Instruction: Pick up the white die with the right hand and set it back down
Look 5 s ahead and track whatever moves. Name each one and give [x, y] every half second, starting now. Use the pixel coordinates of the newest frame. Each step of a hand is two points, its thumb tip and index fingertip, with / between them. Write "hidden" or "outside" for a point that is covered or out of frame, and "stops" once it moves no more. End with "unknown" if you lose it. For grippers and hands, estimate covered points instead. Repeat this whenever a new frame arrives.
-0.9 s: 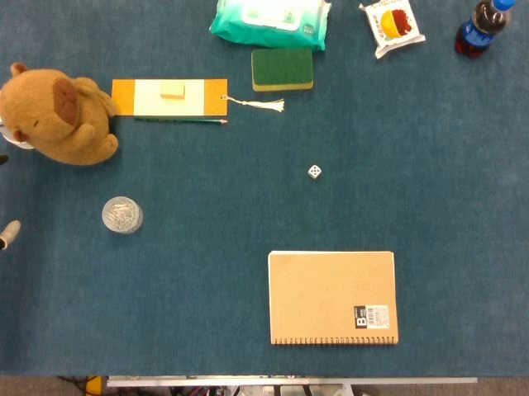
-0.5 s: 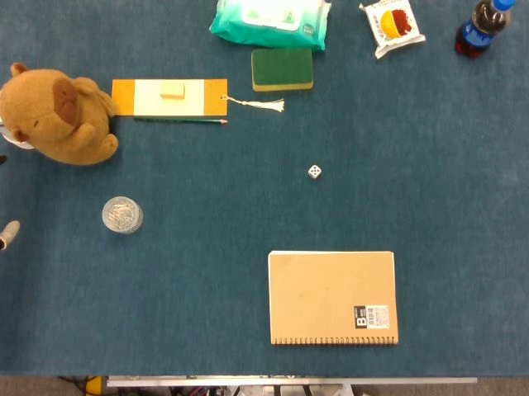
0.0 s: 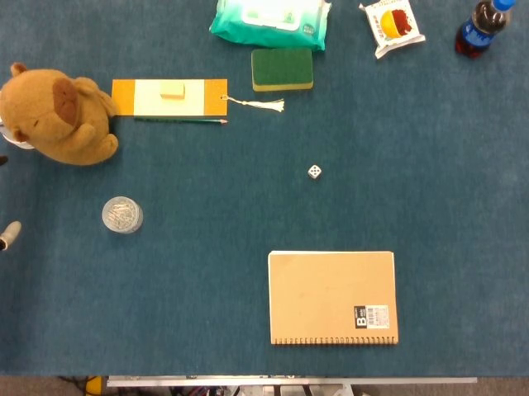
right robot hand: outside outside [481, 184]/[458, 155] [445, 187]/[417, 159] [413, 190]/[386, 165] [391, 195]/[366, 174] [367, 202]/[344, 185] [350, 204]/[327, 188] [339, 199]/[318, 183] [331, 191]/[312, 175] [327, 189]/[308, 173]

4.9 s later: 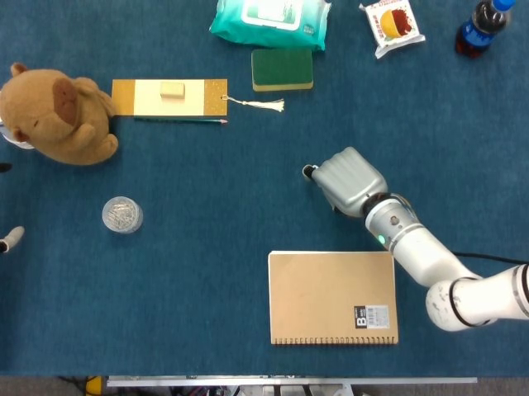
white die: [314, 172] [316, 169] [322, 163] [322, 160] [323, 158] [323, 158] [323, 157] [322, 153] [319, 143] [321, 136] [322, 135]
right robot hand: [326, 189]/[307, 173] [331, 187]/[312, 171] [341, 181]/[321, 164] [339, 181]/[319, 163] [340, 182]/[320, 162] [345, 186]/[324, 165] [341, 182]/[322, 162] [339, 175]/[321, 155] [339, 169]/[321, 145] [342, 165]/[323, 138] [338, 162]/[311, 127]

